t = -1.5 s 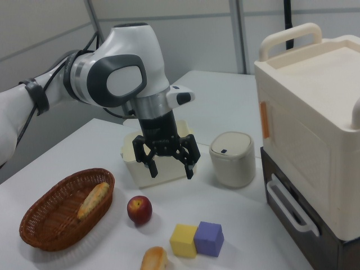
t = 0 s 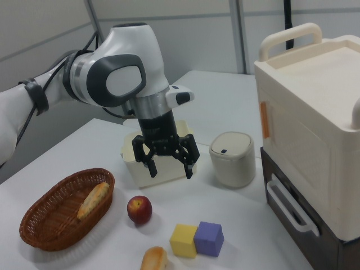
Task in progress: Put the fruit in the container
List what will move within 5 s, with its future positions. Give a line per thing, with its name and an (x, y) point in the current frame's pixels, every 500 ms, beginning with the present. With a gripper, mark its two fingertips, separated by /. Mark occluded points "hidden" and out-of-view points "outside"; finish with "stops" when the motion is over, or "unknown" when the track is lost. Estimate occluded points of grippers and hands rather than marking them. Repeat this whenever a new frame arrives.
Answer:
red apple: (139, 210) (139, 210) (139, 210) (139, 210) (139, 210) (140, 210) (140, 210) (140, 210) (141, 186) (141, 149) (139, 139)
black robot gripper: (154, 176)/(189, 178) (154, 176)/(189, 178) (152, 176)/(187, 178) (147, 177)/(182, 179) (139, 180)/(171, 183) (127, 185)/(152, 192) (130, 193)/(152, 199) (132, 200)/(152, 207) (134, 179)/(152, 187) (136, 144)/(151, 152) (140, 135)/(147, 139)

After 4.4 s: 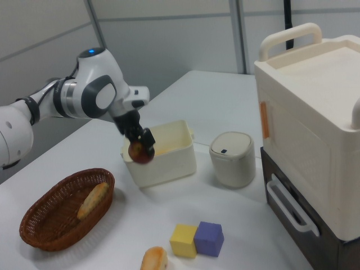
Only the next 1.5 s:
red apple: (141, 151) (139, 140) hidden hidden
black robot gripper: (136, 146)/(151, 155) (140, 135)/(148, 140) (131, 146)/(147, 152) (123, 158)/(146, 165)

